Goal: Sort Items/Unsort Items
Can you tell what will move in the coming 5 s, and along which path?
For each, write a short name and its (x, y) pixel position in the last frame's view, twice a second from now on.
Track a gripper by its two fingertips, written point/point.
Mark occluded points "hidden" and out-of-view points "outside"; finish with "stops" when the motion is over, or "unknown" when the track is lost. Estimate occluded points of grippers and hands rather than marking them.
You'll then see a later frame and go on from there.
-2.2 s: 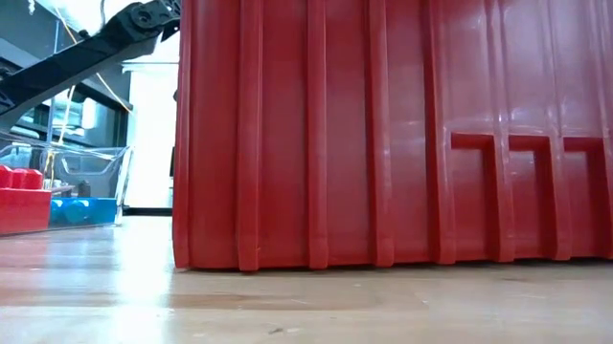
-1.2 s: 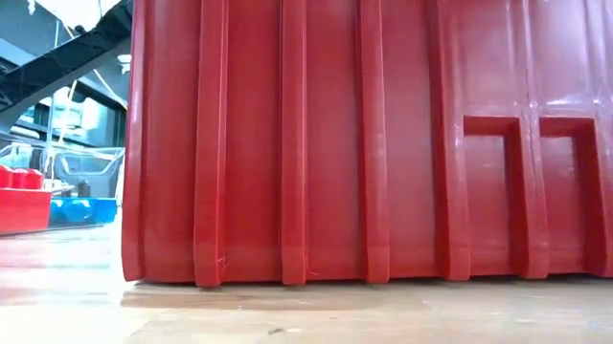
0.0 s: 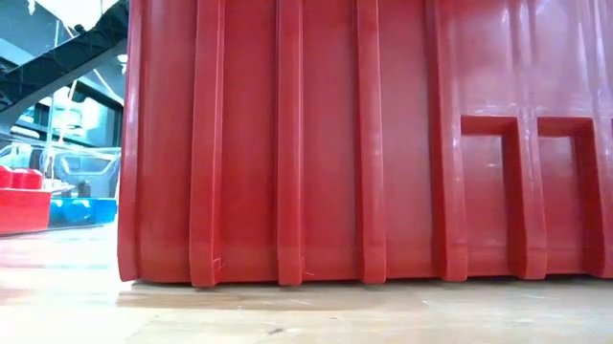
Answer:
red ribbed plastic bin: (389, 129) (389, 129) (389, 129) (389, 129) (389, 129) (389, 129) (389, 129) (390, 129) (390, 129) (396, 128) (414, 125)

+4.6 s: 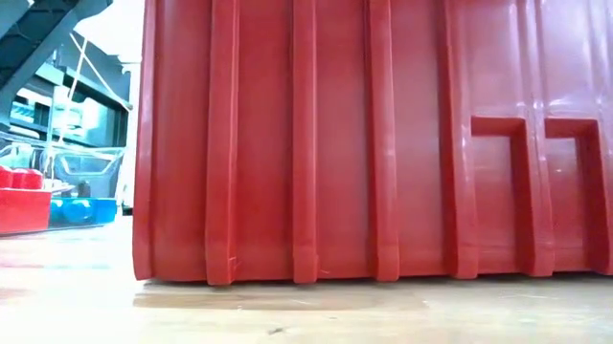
red ribbed plastic bin: (398, 128) (418, 125) (429, 123) (443, 122) (394, 118) (362, 117) stops

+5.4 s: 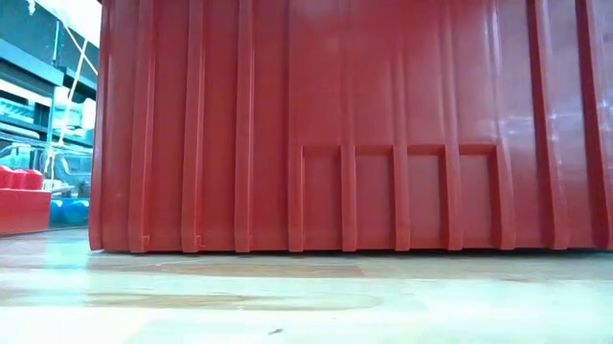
red ribbed plastic bin: (360, 117) (360, 117) (360, 117) (360, 117) (360, 117) (360, 117) (360, 117) (357, 116) (312, 115) (251, 115) (256, 115)

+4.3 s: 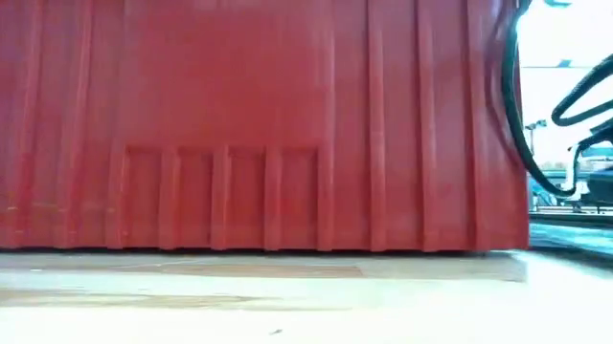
red ribbed plastic bin: (249, 115) (254, 115) (259, 115) (259, 115) (264, 115) (278, 116) (278, 116) (284, 116) (321, 119) stops

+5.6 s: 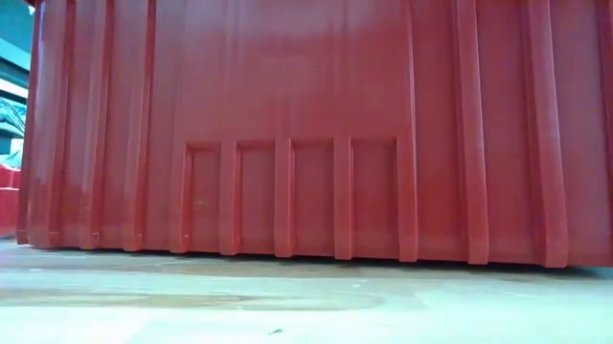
red ribbed plastic bin: (321, 119) (321, 119) (312, 118) (306, 118) (297, 94) (305, 75) (310, 63) (304, 83) (295, 109) (293, 121) (292, 132)
left gripper: outside outside outside outside outside outside outside (146, 55)/(164, 47) (189, 43)/(224, 36) (202, 31)/(245, 24) (215, 18)/(265, 11)
right gripper: outside outside outside outside outside outside outside (450, 88)/(462, 89) (442, 86)/(456, 86) (441, 79)/(456, 75) (441, 72)/(456, 64)

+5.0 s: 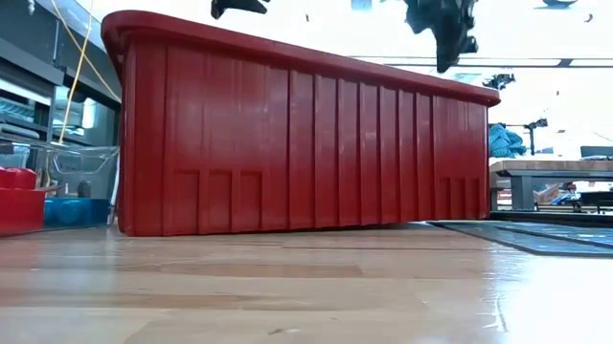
red ribbed plastic bin: (292, 132) (299, 130) (307, 128) (313, 126) (327, 119) (337, 115) stops
right gripper: (441, 72)/(456, 64) (474, 92)/(488, 91) (488, 89)/(500, 89) (480, 84)/(492, 84) (490, 75)/(502, 75) outside outside outside outside outside outside

